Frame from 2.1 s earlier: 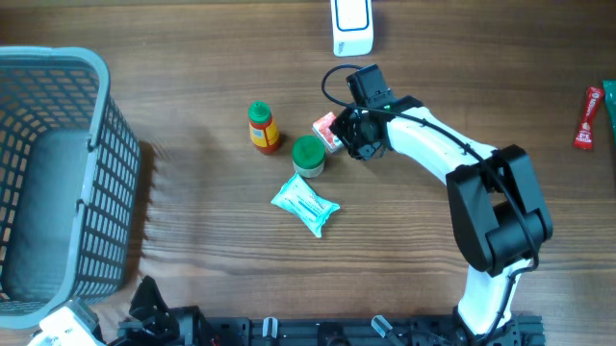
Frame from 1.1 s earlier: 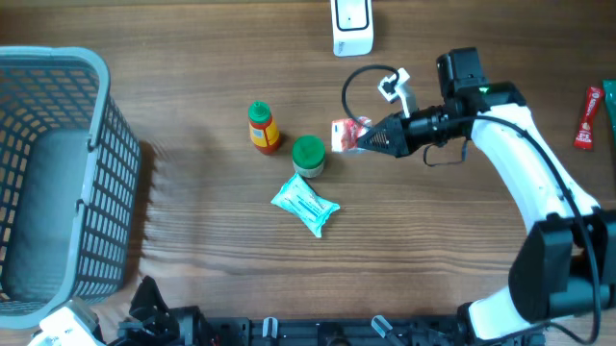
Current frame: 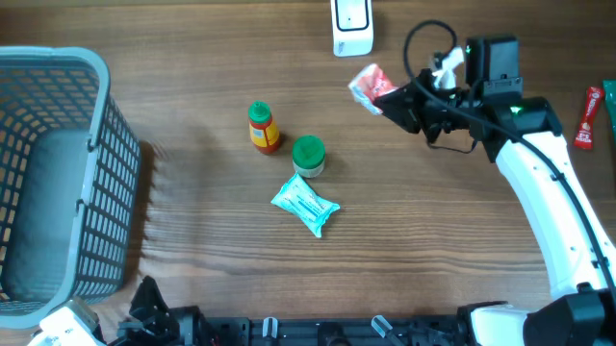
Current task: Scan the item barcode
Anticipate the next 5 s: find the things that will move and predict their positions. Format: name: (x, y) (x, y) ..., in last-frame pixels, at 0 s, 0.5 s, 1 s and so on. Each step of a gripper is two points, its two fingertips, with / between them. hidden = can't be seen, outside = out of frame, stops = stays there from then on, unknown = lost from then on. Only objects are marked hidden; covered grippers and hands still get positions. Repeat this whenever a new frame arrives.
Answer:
small red and white packet: (372, 88) (346, 34) (353, 9) hidden hidden hidden hidden (614, 167) stops
white jar with green lid: (308, 156) (308, 156) (308, 156) (308, 156) (308, 156) (308, 156) (308, 156) (308, 156) (317, 155) (344, 158) (349, 161)
robot's right gripper: (378, 104)/(378, 105) (346, 49)/(346, 51) (344, 23)/(344, 25) (554, 86)/(554, 88) outside (406, 81)/(437, 118) (313, 140)/(345, 115) (288, 166)/(306, 128) (304, 161)/(326, 144) (332, 156)/(372, 169) (321, 128)/(367, 133)

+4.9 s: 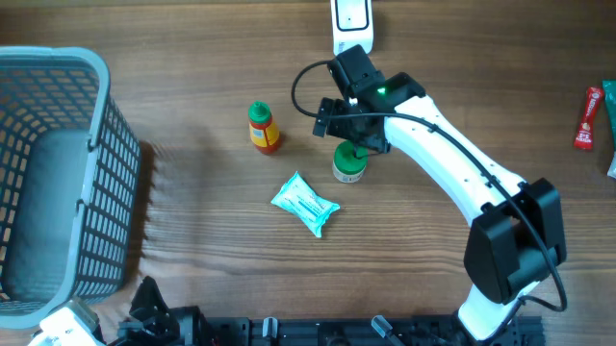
white jar with green lid: (349, 161) (349, 161) (347, 161) (349, 175) hidden hidden hidden (603, 147) stops
robot's right gripper: (323, 127)/(368, 139) (329, 137)/(372, 151) (333, 160)/(363, 165) (332, 171)/(360, 186) (341, 105)/(366, 114) outside (529, 0)/(557, 16) (592, 128)/outside outside/(547, 25) (267, 218)/(297, 182) (294, 215)/(316, 189)

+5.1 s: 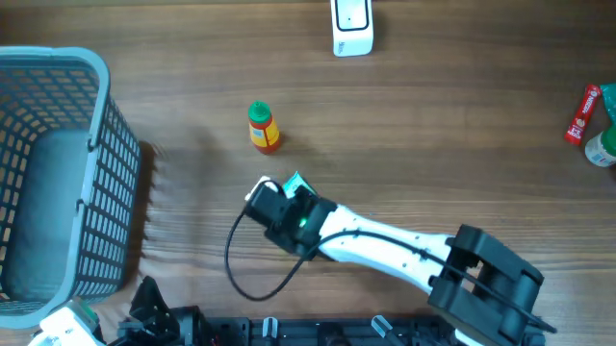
teal wipes pack: (305, 204) (308, 202) (297, 218) (310, 209) (340, 161) (377, 73) (366, 33) (541, 86) (591, 111) (593, 110) (595, 108)
robot's right gripper: (285, 226)/(305, 200) (299, 218)/(312, 201) (294, 224)/(295, 223) (318, 204)/(318, 203) (327, 163)/(328, 162) (372, 69)/(374, 68) (366, 34)/(367, 33) (540, 69)/(542, 69) (572, 67)/(612, 94) (408, 15)/(442, 47) (274, 82)/(299, 116)

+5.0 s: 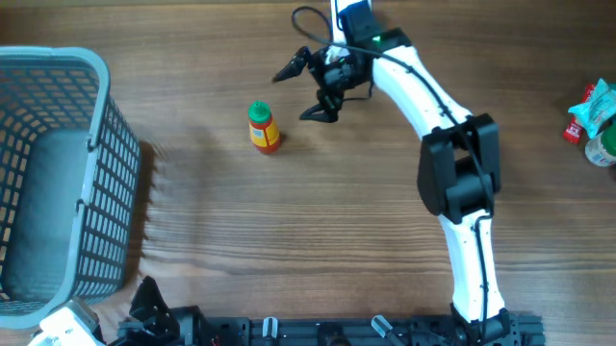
red and yellow sauce bottle with green cap: (263, 128) (263, 128) (257, 138) (253, 145) (249, 151) (244, 157) (282, 148) (319, 139) (329, 132) (340, 125) (350, 118)
robot's right gripper: (274, 82)/(299, 116) (270, 93)/(299, 123) (246, 121)/(278, 149) (239, 133)/(269, 164) (244, 141)/(264, 158) (246, 100)/(292, 97) (227, 152)/(258, 136) (307, 124)/(328, 124) (335, 94)/(374, 122) (394, 74)/(413, 115) (330, 108)/(354, 142)

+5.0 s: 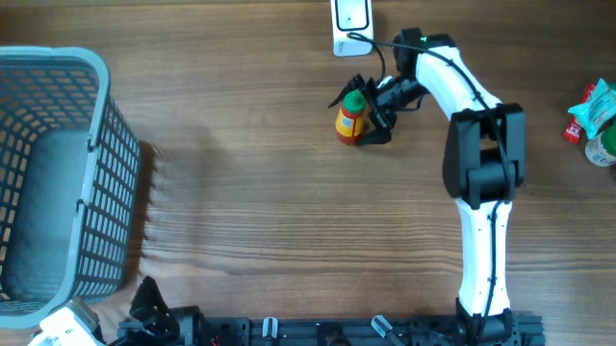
red and yellow sauce bottle with green cap: (350, 118) (351, 137) (327, 173) (373, 154) (319, 160) (276, 162) (276, 162) (274, 165) (355, 165) stops
robot's right gripper: (330, 108)/(354, 142) (333, 132)/(348, 151) (305, 174)/(325, 185) (360, 149)/(388, 151) (338, 129)/(364, 146) (298, 91)/(338, 113) (271, 134)/(310, 143) (266, 144)/(288, 151) (356, 151)/(377, 163) (351, 137)/(378, 155) (427, 101)/(469, 130)

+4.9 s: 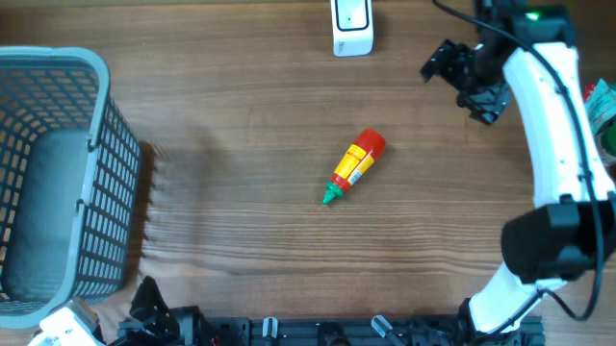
white jar with green lid: (603, 147) (603, 147) (603, 147) (603, 147) (603, 147) (603, 147) (603, 147) (603, 147) (603, 147) (608, 158) (609, 165)
red and yellow sauce bottle with green cap: (355, 164) (355, 164) (355, 165) (357, 168) (365, 172) (366, 134) (360, 48) (353, 9) (490, 37) (593, 116) (595, 138)
robot's right gripper: (421, 82)/(463, 113) (426, 126)/(472, 152) (350, 133)/(389, 149) (355, 147)/(385, 160) (365, 152)/(387, 165) (375, 93)/(392, 115) outside/(383, 11) outside outside outside outside

